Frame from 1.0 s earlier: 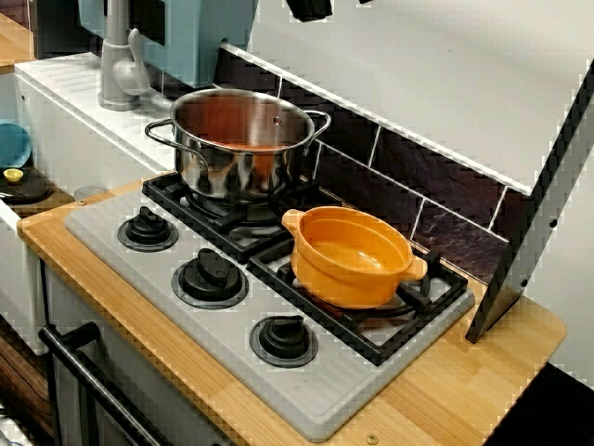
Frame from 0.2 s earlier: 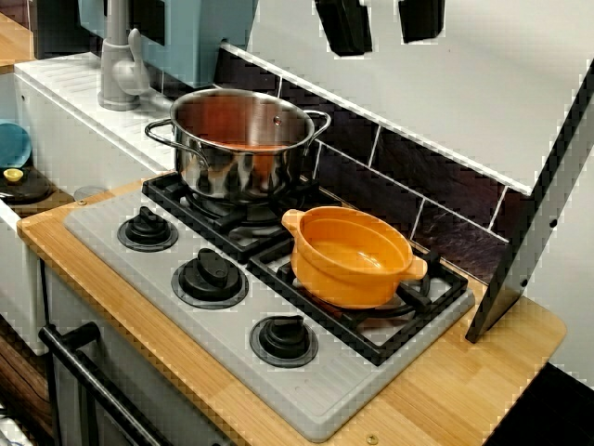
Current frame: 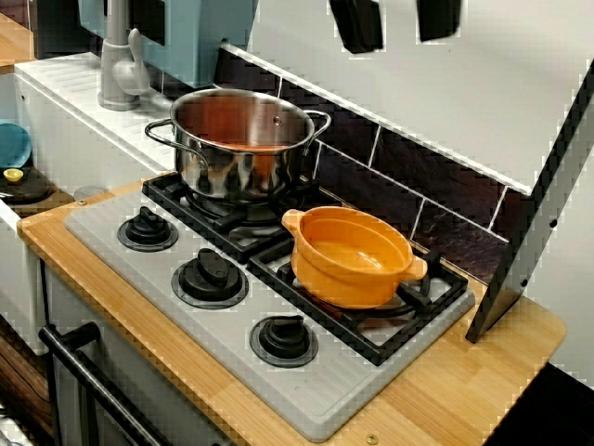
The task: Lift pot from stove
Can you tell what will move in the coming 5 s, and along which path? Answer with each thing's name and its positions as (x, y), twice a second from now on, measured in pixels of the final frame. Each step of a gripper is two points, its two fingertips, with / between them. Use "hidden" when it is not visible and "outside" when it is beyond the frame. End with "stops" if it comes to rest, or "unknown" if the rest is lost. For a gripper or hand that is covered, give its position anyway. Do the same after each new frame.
black robot gripper: (364, 49)/(439, 36) (360, 109)/(421, 95) (371, 130)/(399, 108) (410, 180)/(418, 153) (468, 262)/(462, 212) (477, 292)/(483, 234) (400, 258)/(439, 206) (378, 239)/(414, 189) (362, 249)/(391, 199) (356, 261)/(381, 211) (340, 276)/(365, 228)

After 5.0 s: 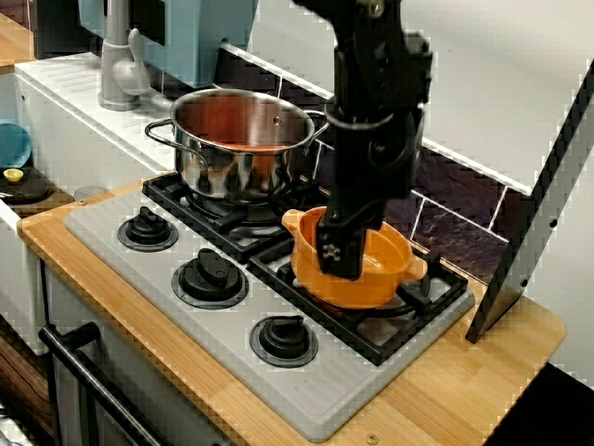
orange pot: (354, 257) (354, 257) (354, 257) (353, 257) (353, 255) (349, 257) (359, 242) (370, 225) (380, 208) (393, 186) (408, 159)
black robot gripper: (340, 276)/(365, 228) (328, 292)/(355, 245) (321, 306)/(350, 257) (318, 313)/(345, 269) (329, 297)/(336, 282) (326, 298)/(334, 283) (337, 279)/(344, 264) (349, 259)/(356, 244) (361, 240)/(368, 224) (375, 215)/(383, 199) (392, 187)/(399, 171)

